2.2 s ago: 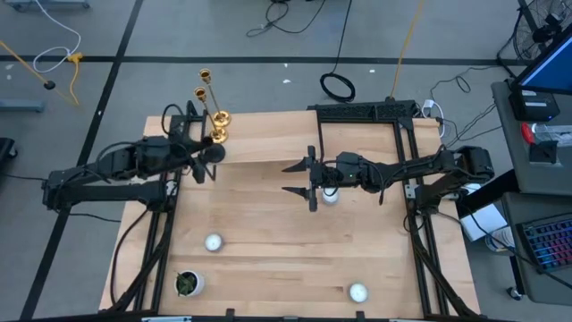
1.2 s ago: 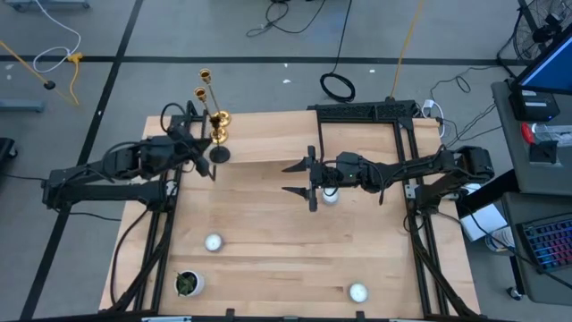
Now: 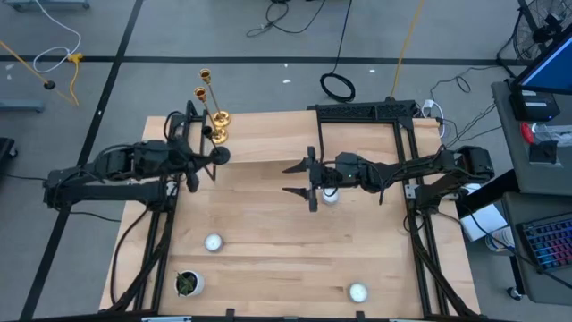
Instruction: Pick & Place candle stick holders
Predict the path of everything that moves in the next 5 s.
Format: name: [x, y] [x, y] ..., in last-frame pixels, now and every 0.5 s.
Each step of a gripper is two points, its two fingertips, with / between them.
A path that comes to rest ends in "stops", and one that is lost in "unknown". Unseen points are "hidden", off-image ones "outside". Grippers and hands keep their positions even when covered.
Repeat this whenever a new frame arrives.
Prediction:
white candle in glass holder: [330, 195] hidden hidden [330, 195] [331, 194] [314, 182] [303, 165] [304, 152] [305, 138] stops
robot's left gripper: [213, 159]/[213, 160] [217, 182]/[217, 182] [217, 177]/[217, 178] stops
robot's right gripper: [282, 187]/[282, 171] [301, 208]/[300, 194] [326, 206]/[327, 195] [332, 204]/[332, 195] [332, 200]/[332, 199] [313, 198]/[313, 198] [297, 145]/[297, 145] [300, 135]/[300, 135] [303, 139]/[303, 139] [304, 142]/[304, 141] [297, 139]/[298, 133]

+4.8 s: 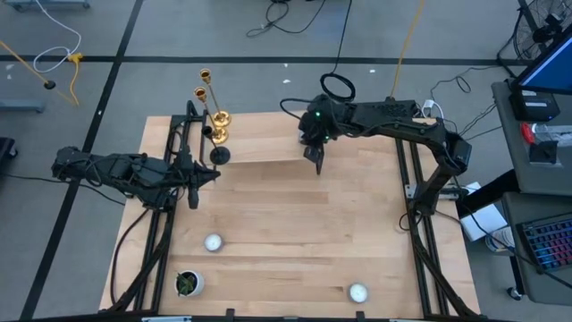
white candle in glass holder: [214, 242] [214, 242] [214, 242] [214, 242] [214, 242] [220, 240] [238, 224] [255, 196] hidden hidden [269, 142]
robot's left gripper: [221, 173]/[221, 174] [220, 192]/[220, 192] [211, 217]/[211, 218] [210, 225]/[210, 233] [210, 228]/[210, 234] [213, 230]/[213, 230] [243, 217]/[243, 218] [255, 183]/[255, 183] [259, 162]/[259, 162] [260, 146]/[261, 146] [265, 134]/[265, 134]
robot's right gripper: [301, 141]/[302, 137] [291, 144]/[292, 137] [287, 169]/[287, 161] [285, 167]/[285, 159] [285, 167]/[285, 159] [285, 167]/[285, 159] [286, 168]/[286, 160] [296, 180]/[296, 172] [296, 191]/[296, 184] [298, 205]/[298, 197] [300, 221]/[299, 214]

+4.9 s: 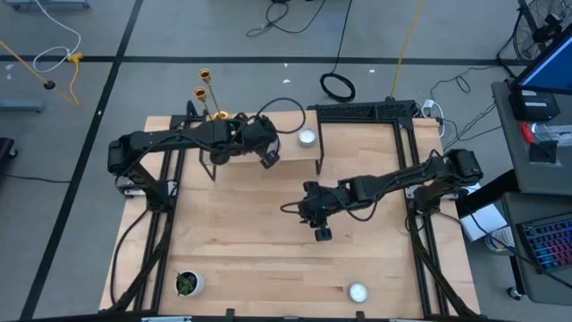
white candle in glass holder: [357, 292] [357, 292] [357, 292] [357, 292] [357, 292] [357, 292] [357, 292] [357, 292] [348, 279] [325, 247] [294, 201]
robot's left gripper: [265, 136]/[265, 136] [266, 133]/[267, 133] [264, 129]/[265, 130] [261, 129]/[261, 129] [244, 157]/[244, 158] [240, 165]/[240, 165] [246, 165]/[246, 166] [247, 165]/[247, 166] [246, 165]/[247, 166] [241, 159]/[241, 160] [230, 171]/[231, 172]
robot's right gripper: [300, 221]/[299, 213] [300, 221]/[299, 214] [300, 221]/[299, 213] [299, 217]/[298, 209] [320, 226]/[318, 216] [349, 257]/[351, 245] [358, 284]/[363, 274] [362, 287]/[365, 278] [353, 273]/[353, 273] [322, 236]/[322, 236] [289, 171]/[289, 171]

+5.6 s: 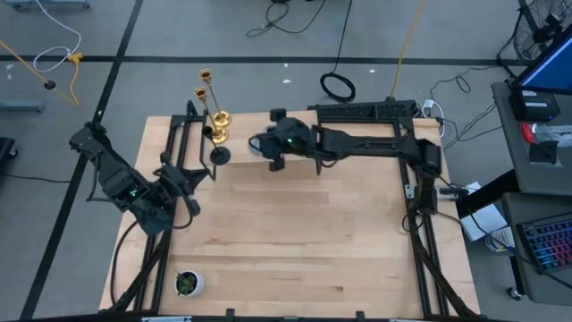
robot's left gripper: [210, 170]/[210, 171] [209, 170]/[210, 171] [209, 170]/[210, 171] [209, 170]/[210, 171] [209, 170]/[210, 171] [210, 170]/[210, 171] [209, 170]/[210, 171] [209, 170]/[210, 171] [215, 183]/[215, 184] [227, 224]/[227, 226] [230, 196]/[230, 197]
robot's right gripper: [259, 136]/[259, 136] [251, 133]/[251, 133] [252, 131]/[252, 130] [252, 130]/[252, 129] [252, 133]/[253, 127] [251, 136]/[253, 127] [278, 158]/[277, 149] [314, 174]/[314, 172] [343, 177]/[343, 176] stops

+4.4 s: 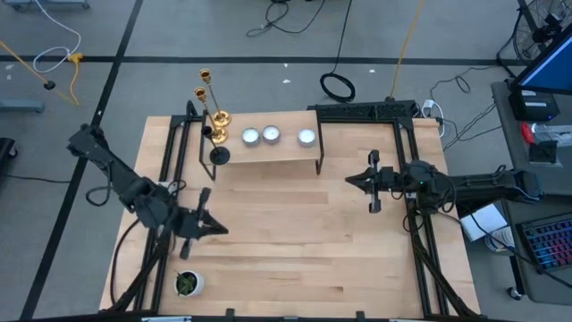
robot's left gripper: [229, 230]/[229, 231] [230, 200]/[229, 201] [227, 189]/[227, 190] [228, 188]/[228, 190] [230, 185]/[229, 186] stops
robot's right gripper: [346, 177]/[346, 177] [347, 176]/[347, 176] [346, 179]/[346, 178] [346, 183]/[346, 181] [351, 186]/[350, 180] stops

